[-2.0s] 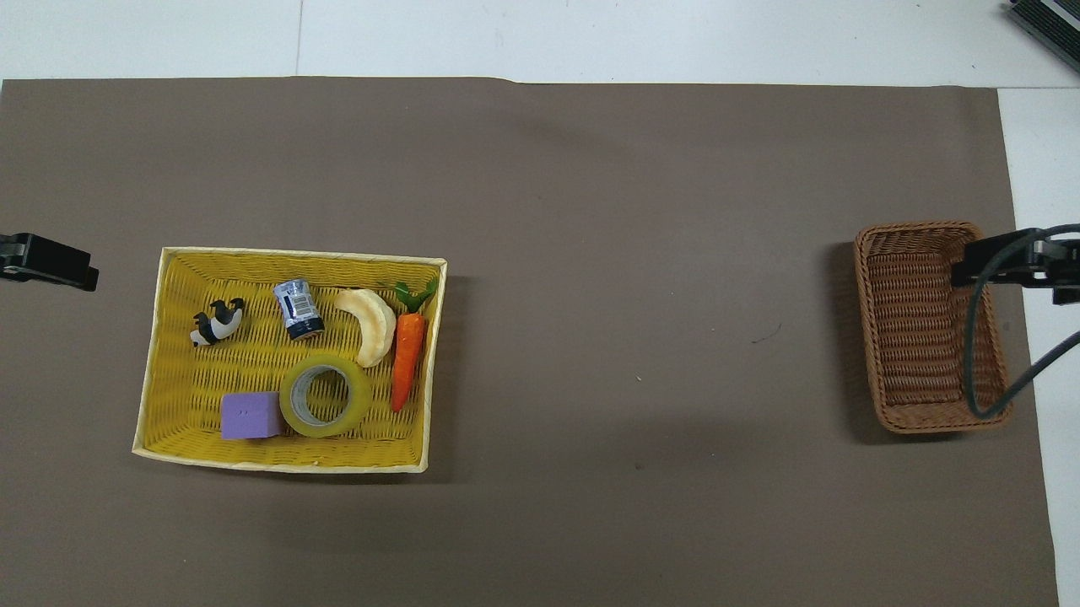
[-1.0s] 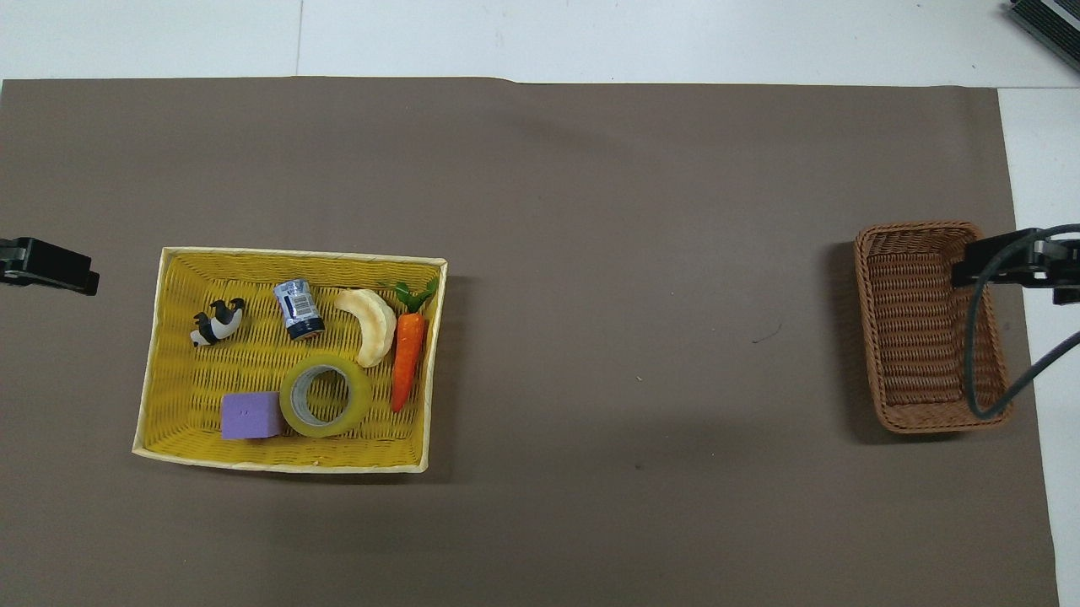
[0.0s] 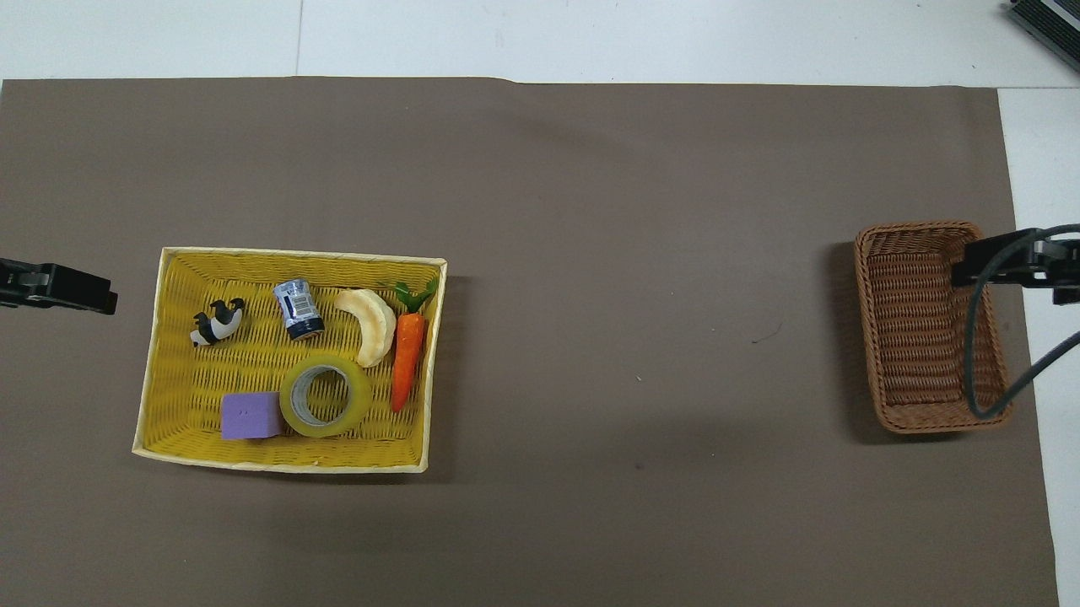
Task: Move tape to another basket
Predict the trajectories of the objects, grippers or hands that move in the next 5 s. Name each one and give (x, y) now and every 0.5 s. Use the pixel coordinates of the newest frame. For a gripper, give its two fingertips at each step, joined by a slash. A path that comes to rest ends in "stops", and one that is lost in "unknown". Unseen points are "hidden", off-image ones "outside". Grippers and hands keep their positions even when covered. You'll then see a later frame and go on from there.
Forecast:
yellow tape roll: (324, 395) (324, 395) (324, 395) (324, 395) (324, 395) (324, 395) (317, 392) (289, 381) (229, 356) (181, 334) (182, 330)
robot's left gripper: (105, 302)/(14, 296) (153, 313)/(67, 302) (236, 337)/(160, 320) (315, 374)/(256, 347) (315, 384)/(265, 353) (307, 386)/(286, 374) (303, 391)/(291, 385) (273, 369)/(260, 363) (203, 356)/(186, 353) (125, 329)/(104, 329) (122, 336)/(100, 338)

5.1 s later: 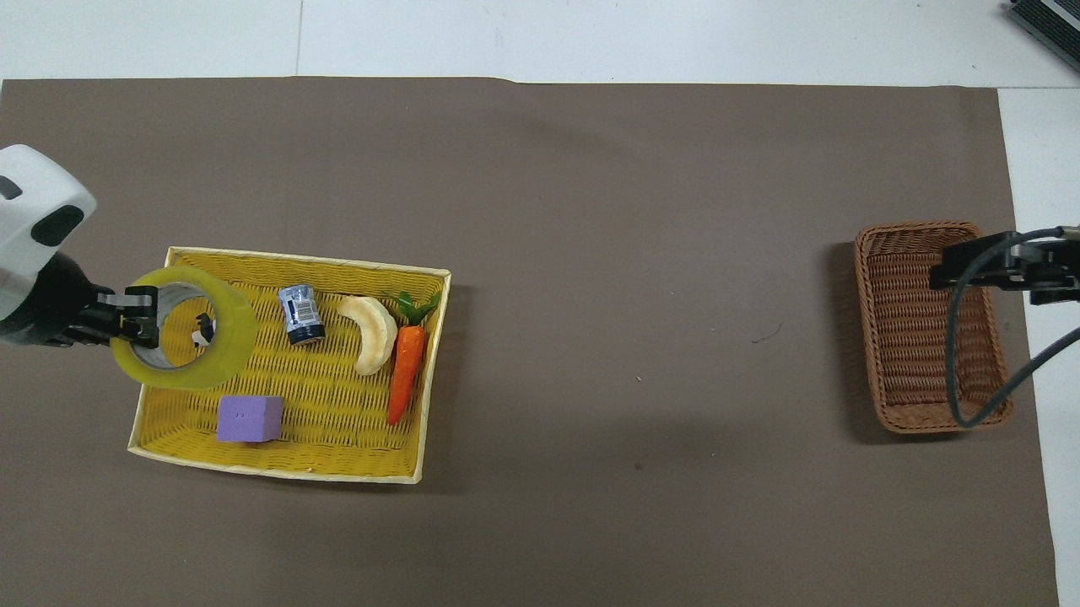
yellow tape roll: (182, 329) (321, 335) (447, 325) (531, 311) (572, 307) (590, 297) (629, 286) (743, 284) (904, 278) (967, 270) (971, 287)
robot's left gripper: (151, 336)/(129, 339) (296, 352)/(276, 358) (416, 349)/(397, 357) (509, 335)/(491, 346) (541, 327)/(524, 337) (560, 318)/(544, 329) (577, 279)/(511, 327) (449, 250)/(381, 304) (312, 241)/(239, 284) (222, 252)/(133, 265) (173, 269)/(78, 255)
robot's right gripper: (1036, 292)/(938, 278) (866, 254)/(779, 252) (700, 275)/(625, 254) (654, 298)/(582, 275) (650, 301)/(584, 281) (644, 290)/(601, 276) (670, 283)/(635, 274) (785, 280)/(756, 276) (957, 276)/(934, 270) (1027, 268)/(1003, 259) (1016, 286)/(997, 280)

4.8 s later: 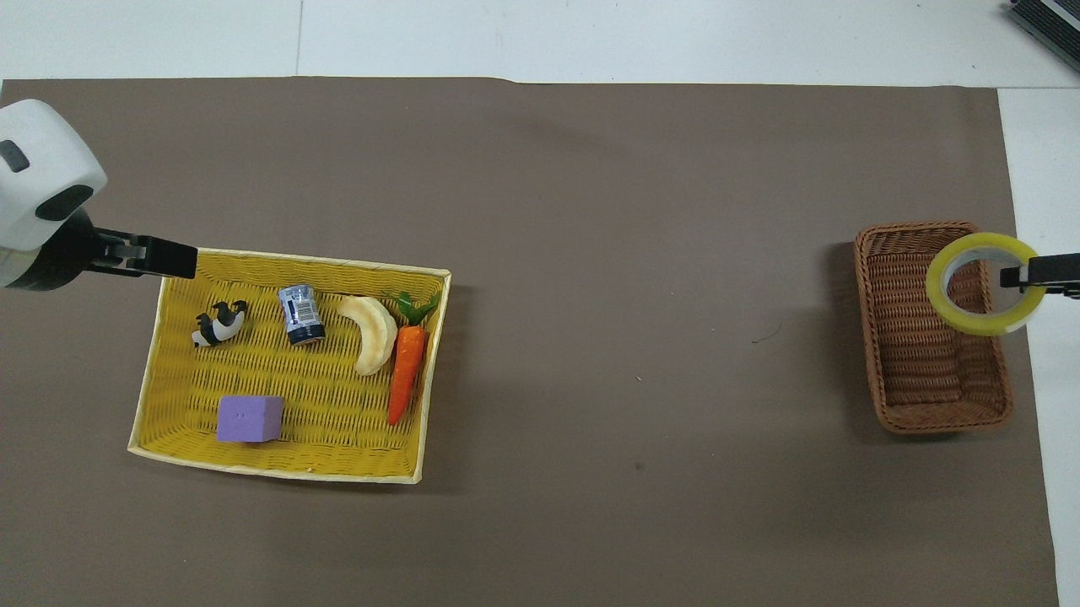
yellow tape roll: (985, 283) (952, 292) (928, 309) stops
robot's left gripper: (188, 264)/(94, 256) (165, 272)/(68, 262) (136, 282)/(39, 277) (133, 305)/(35, 300) (130, 324)/(31, 319) (127, 325)/(29, 320) stops
robot's right gripper: (1036, 284)/(1015, 277) (1000, 292)/(981, 286) (973, 308)/(956, 304) (981, 307)/(957, 300) (1028, 256)/(979, 248) (1035, 221)/(961, 210) (942, 253)/(862, 225) (997, 275)/(907, 239) outside/(986, 277) (1071, 312)/(973, 289) (1075, 314)/(977, 290)

